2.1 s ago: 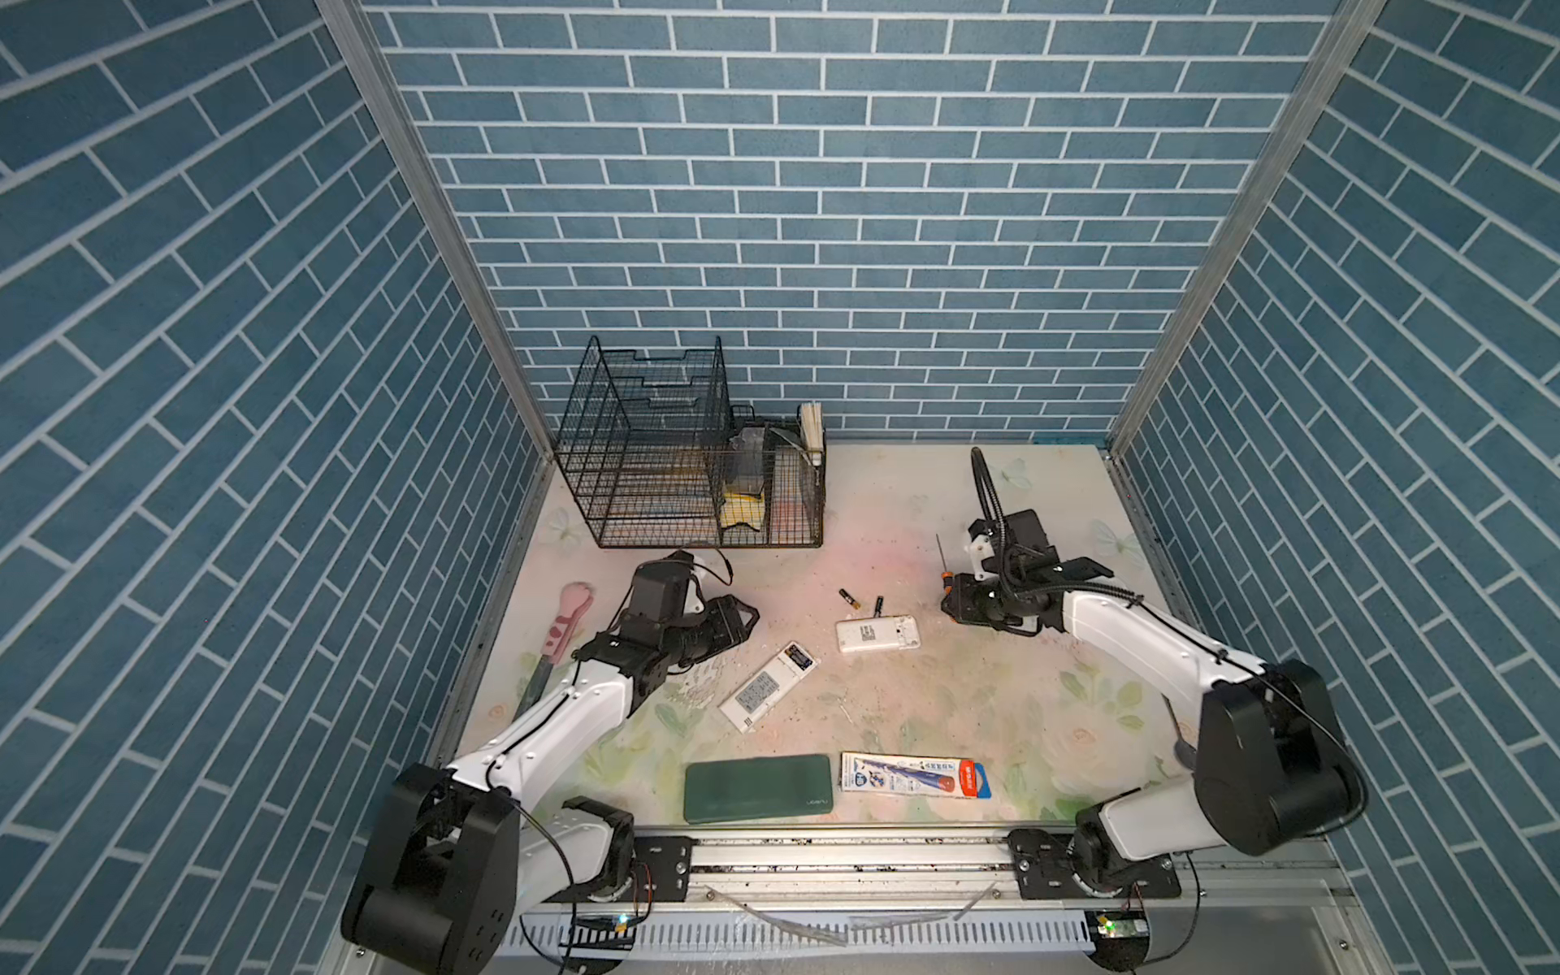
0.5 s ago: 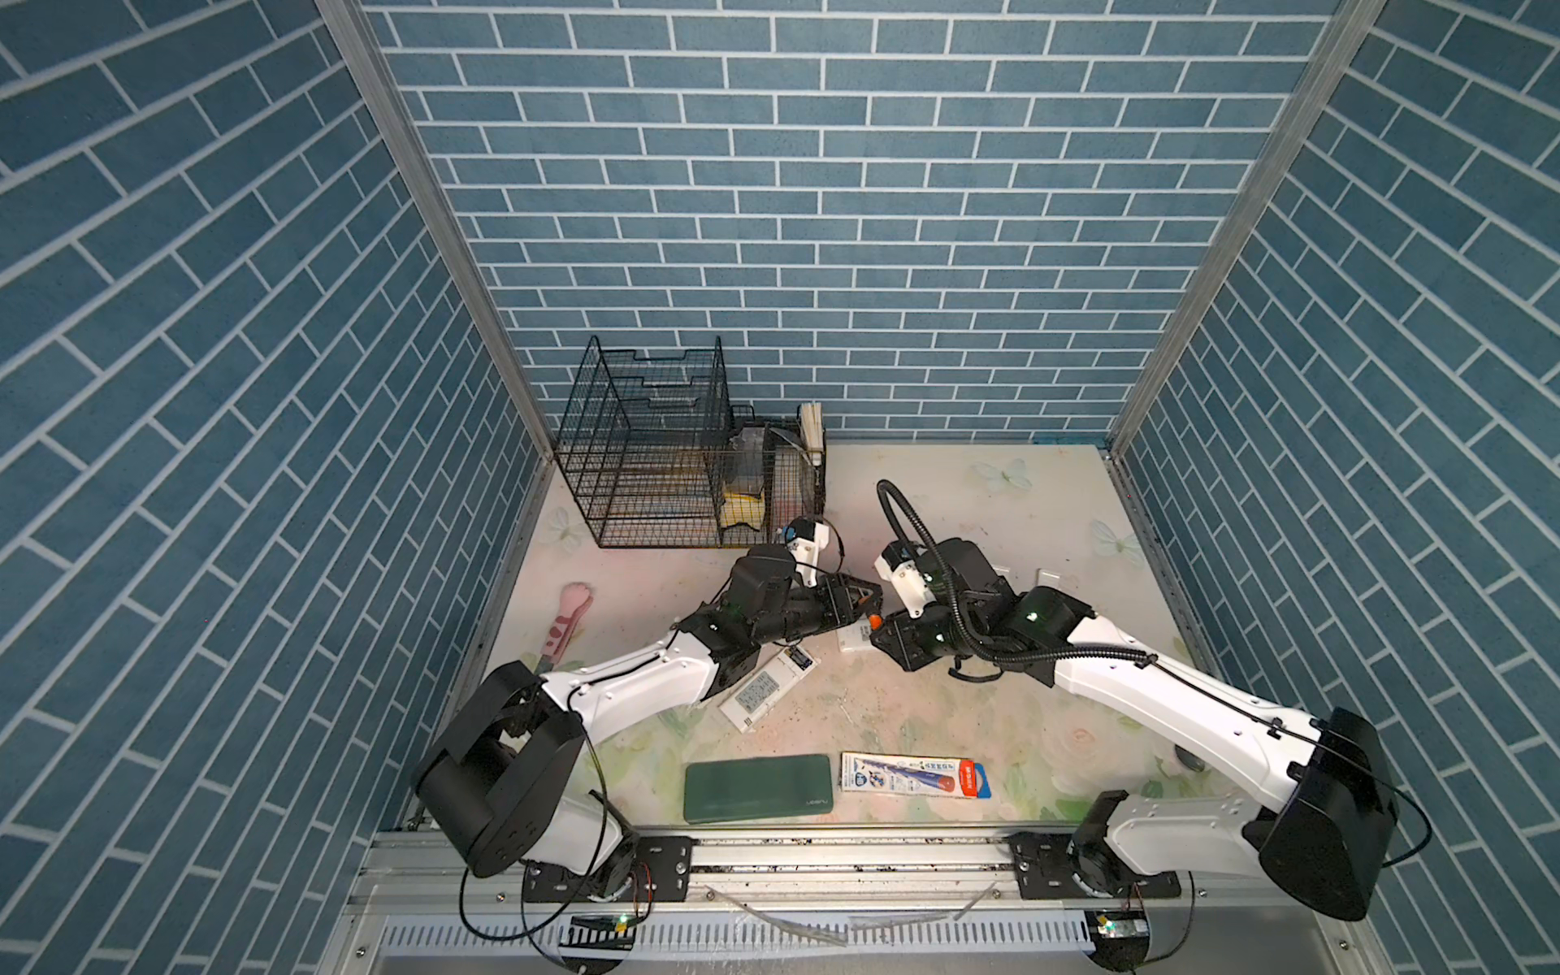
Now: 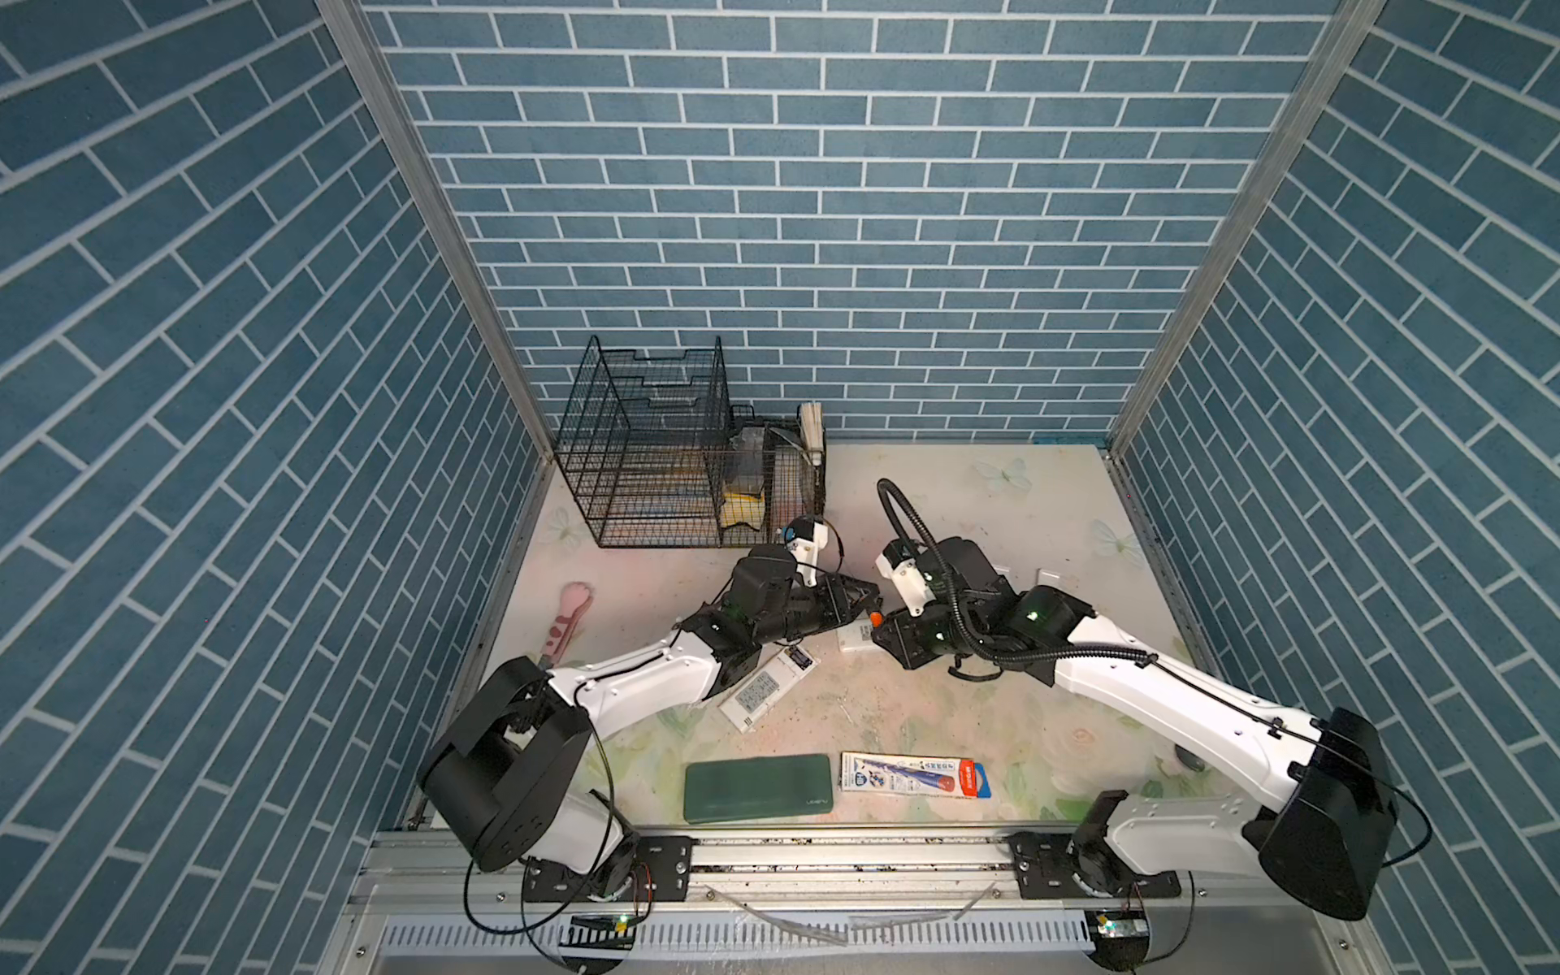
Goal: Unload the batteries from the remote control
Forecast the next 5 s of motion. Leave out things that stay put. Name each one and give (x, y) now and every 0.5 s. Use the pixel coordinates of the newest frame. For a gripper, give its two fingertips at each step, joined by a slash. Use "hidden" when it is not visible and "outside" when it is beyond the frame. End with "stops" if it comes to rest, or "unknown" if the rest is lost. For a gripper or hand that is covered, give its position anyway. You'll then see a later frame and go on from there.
orange and black screwdriver: (865, 609) (868, 602) (845, 599) (833, 603) (827, 607) (822, 607) (819, 607) stops
robot's left gripper: (872, 592)/(879, 590) (871, 585)/(877, 582) (833, 574)/(839, 570) (819, 585)/(825, 579) (815, 591)/(822, 585) (813, 597)/(820, 591) stops
robot's right gripper: (874, 637)/(888, 631) (873, 628)/(889, 621) (875, 612)/(899, 609) (856, 603)/(876, 605) (836, 605)/(853, 608) (821, 606)/(837, 609) (814, 609)/(828, 611) (807, 605)/(819, 608) stops

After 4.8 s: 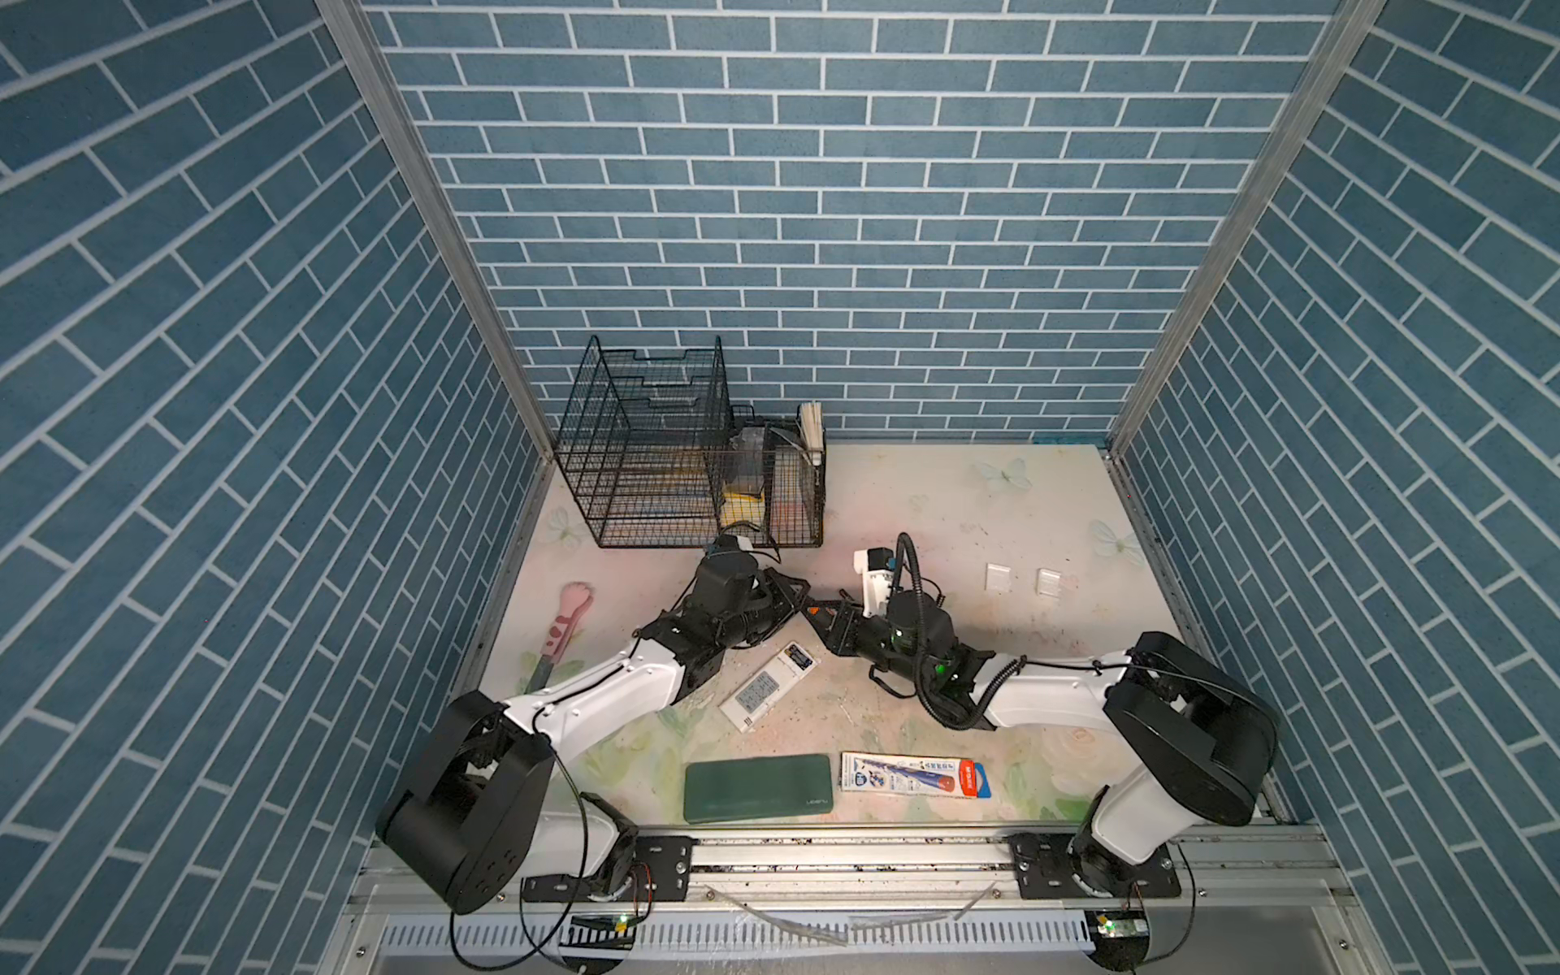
orange and black screwdriver: (809, 607) (807, 607) (829, 623) (852, 639) (870, 646) (881, 641) (885, 641) (887, 641) (880, 643) (857, 643) (843, 645)
robot's left gripper: (803, 592)/(809, 586) (797, 593)/(806, 584) (764, 601)/(787, 587) (727, 625)/(760, 616) (738, 652)/(784, 651) (738, 659)/(793, 671) (734, 683)/(781, 701) (741, 689)/(775, 703) stops
robot's right gripper: (804, 604)/(812, 605) (803, 605)/(810, 606) (820, 617)/(827, 618) (858, 641)/(866, 644) (877, 646)/(885, 651) (888, 645)/(895, 650) (890, 647)/(897, 653) (891, 646)/(898, 651) (886, 647)/(893, 653) (859, 640)/(867, 645) (844, 649)/(852, 653)

